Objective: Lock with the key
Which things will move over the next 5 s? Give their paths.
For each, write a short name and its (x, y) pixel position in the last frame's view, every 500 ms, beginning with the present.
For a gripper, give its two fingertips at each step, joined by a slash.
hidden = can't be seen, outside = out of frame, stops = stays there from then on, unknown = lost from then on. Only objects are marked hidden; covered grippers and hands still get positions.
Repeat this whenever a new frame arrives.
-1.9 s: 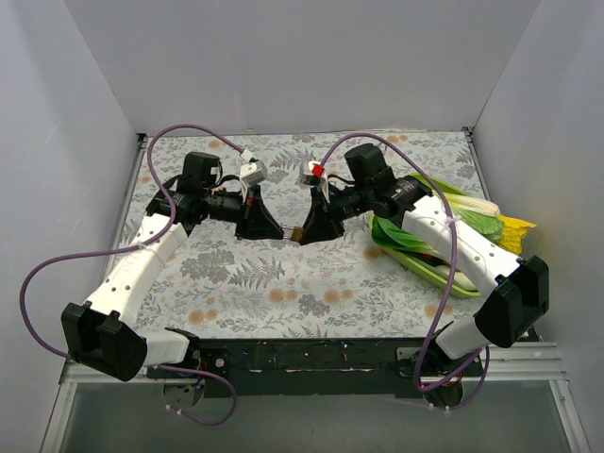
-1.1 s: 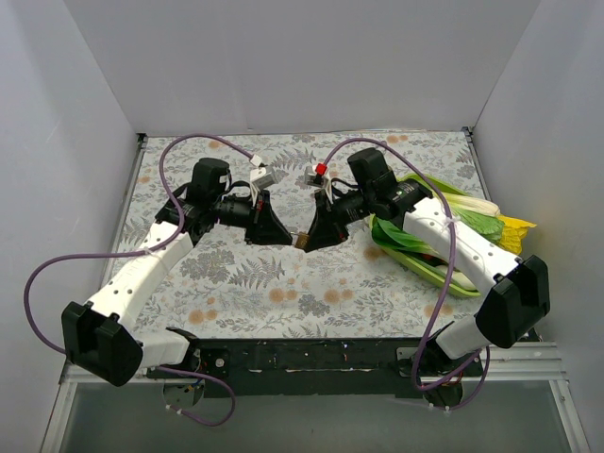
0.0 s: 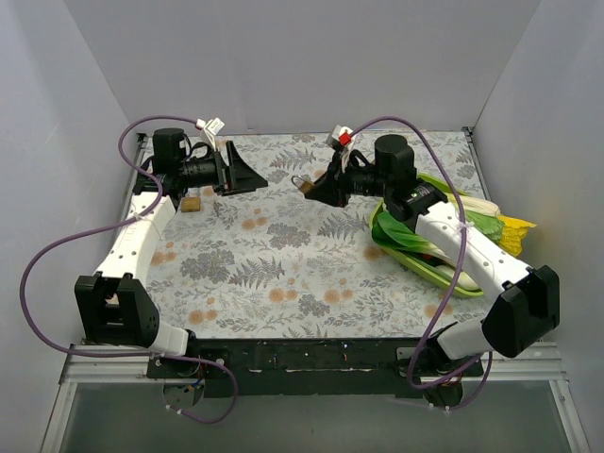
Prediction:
small brass padlock: (302, 184) (284, 175) (272, 182) hidden hidden (261, 192) (261, 194) (264, 195) (262, 191) (239, 172) (204, 212)
robot's left gripper: (256, 187)/(268, 182) (256, 187)/(268, 172) (258, 188)/(268, 174) (264, 190)/(270, 181) (268, 190)/(270, 185) (264, 190)/(267, 185) (264, 192)/(267, 186) (268, 194)/(271, 189) (268, 194)/(272, 189) (240, 168)/(244, 163) (195, 220)/(205, 218)
robot's right gripper: (305, 193)/(306, 190) (281, 184)/(283, 182) (273, 188)/(275, 186) (266, 189)/(269, 187) (263, 193)/(265, 190) (270, 196)/(279, 187) (272, 203)/(277, 196) (271, 206)/(275, 200) (272, 204)/(272, 204) (279, 217)/(279, 217) (292, 213)/(292, 213)

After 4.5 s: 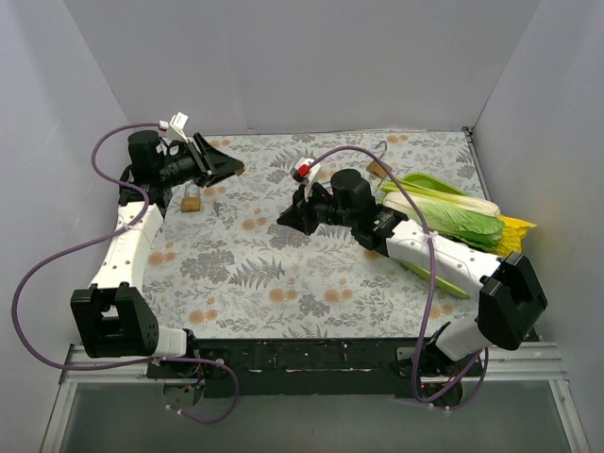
small brass padlock: (237, 170) (202, 215) (187, 240) stops
robot's left gripper: (238, 168)/(242, 163) (194, 223)/(204, 221) (182, 245)/(193, 245) (179, 247)/(195, 247) (191, 207)/(213, 207) (217, 191)/(227, 194) (203, 246)/(217, 245) (197, 249)/(213, 249) (199, 239)/(218, 239) (251, 194)/(258, 214) (281, 231)/(281, 245)
robot's right gripper: (279, 217)/(279, 217) (293, 213)/(293, 213) (297, 214)/(297, 214) (300, 213)/(300, 213) (295, 215)/(295, 215) (287, 228)/(287, 228) stops

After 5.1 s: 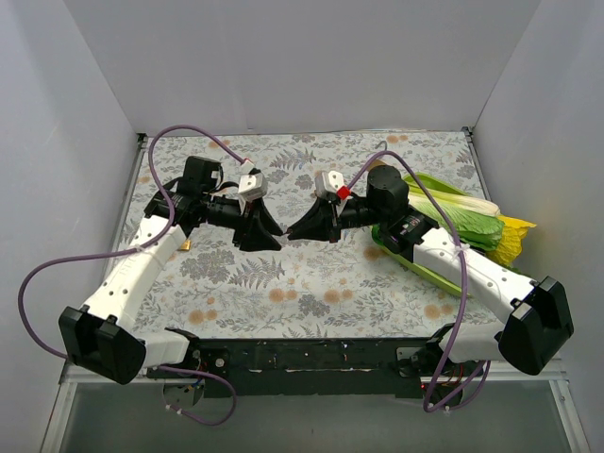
small silver key: (285, 236) (287, 236) (271, 226) hidden hidden hidden (208, 245) stops
robot's left gripper: (283, 234)/(282, 246) (286, 237)/(286, 241) (275, 234)/(275, 235) (223, 246)/(224, 246) (206, 254)/(206, 255) (202, 249)/(212, 250) (197, 201)/(222, 203) (200, 179)/(227, 182) (206, 174)/(231, 174) (201, 184)/(228, 183) (199, 186)/(226, 187)
robot's right gripper: (287, 231)/(287, 231) (287, 233)/(287, 233) (291, 240)/(293, 211) (303, 232)/(311, 205) (307, 235)/(316, 208) (307, 235)/(316, 208) (313, 231)/(324, 205) (320, 190)/(333, 177) (325, 189)/(341, 185) (320, 181)/(336, 179) (318, 187)/(332, 185)

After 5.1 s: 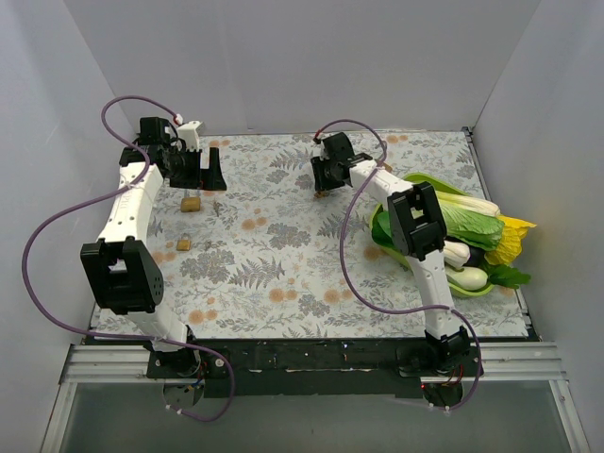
long-shackle brass padlock: (324, 192) hidden hidden (326, 211) (321, 210) (305, 205) (289, 201) (285, 202) (289, 201) stops
robot's left gripper: (198, 185)/(226, 187) (204, 185)/(230, 187) (209, 174)/(233, 174) (208, 170)/(233, 170) (206, 169)/(232, 169) (228, 176)/(244, 180) (253, 186)/(256, 201) (277, 190)/(277, 206) (285, 202)/(285, 203) stops
robot's right gripper: (317, 190)/(327, 187) (314, 216)/(325, 205) (321, 211)/(338, 203) (319, 213)/(334, 208) (327, 211)/(328, 210) (306, 205)/(309, 202) (293, 197)/(293, 191) (294, 204)/(294, 198) (296, 203)/(296, 197) (316, 195)/(319, 172) (318, 194)/(322, 166)

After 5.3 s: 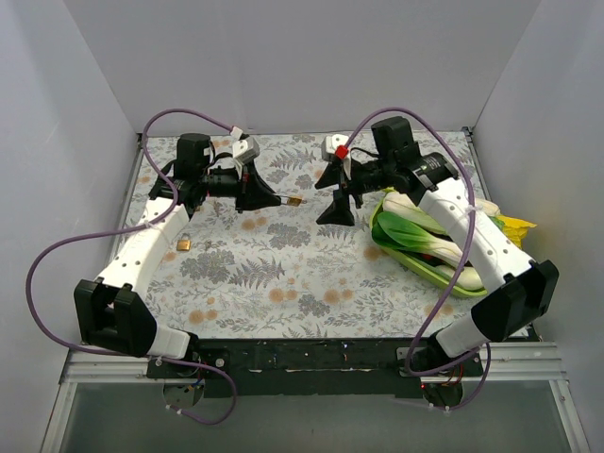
long-shackle brass padlock: (291, 200) (288, 209) (288, 212) (287, 211) (287, 211) (288, 213) (289, 216) (289, 214) (287, 187) (272, 179) (261, 182)
robot's left gripper: (281, 200)/(281, 201) (279, 210)/(279, 211) (280, 213)/(280, 214) (280, 213)/(280, 214) (281, 213)/(281, 214) (284, 214)/(284, 216) (286, 218)/(286, 219) (288, 218)/(288, 220) (264, 186)/(271, 202) (251, 186)/(259, 170) (252, 183)/(260, 167)
robot's right gripper: (316, 219)/(316, 187) (304, 218)/(303, 188) (293, 219)/(293, 205) (288, 219)/(288, 208) (289, 219)/(288, 217) (287, 220)/(287, 218) (287, 223)/(287, 221) (288, 223)/(288, 222) (291, 199)/(291, 197) (281, 179)/(282, 177) (261, 187)/(263, 186)

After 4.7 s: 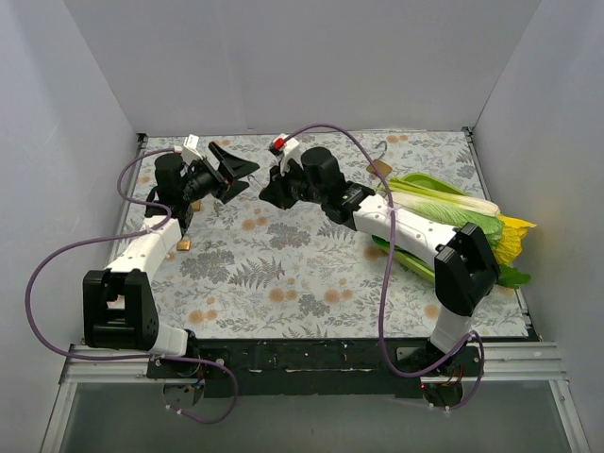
long-shackle brass padlock: (260, 183) (261, 180) hidden (260, 180) (260, 180) (260, 179) (248, 163) (235, 159) (241, 189) (250, 204) (250, 204)
robot's left gripper: (249, 183)/(258, 165) (255, 180)/(261, 169) (262, 177)/(264, 173) (261, 177)/(263, 173) (261, 175)/(263, 171) (261, 174)/(263, 170) (251, 156)/(254, 152) (235, 149)/(239, 146) (240, 190)/(245, 188) (250, 205)/(255, 203) (250, 204)/(256, 202)
robot's right gripper: (263, 192)/(265, 191) (260, 185)/(262, 184) (260, 186)/(261, 185) (263, 191)/(270, 185) (269, 191)/(271, 188) (268, 188)/(268, 188) (270, 188)/(270, 188) (262, 184)/(262, 184) (264, 199)/(264, 199) (266, 201)/(266, 201) (270, 206)/(270, 206)

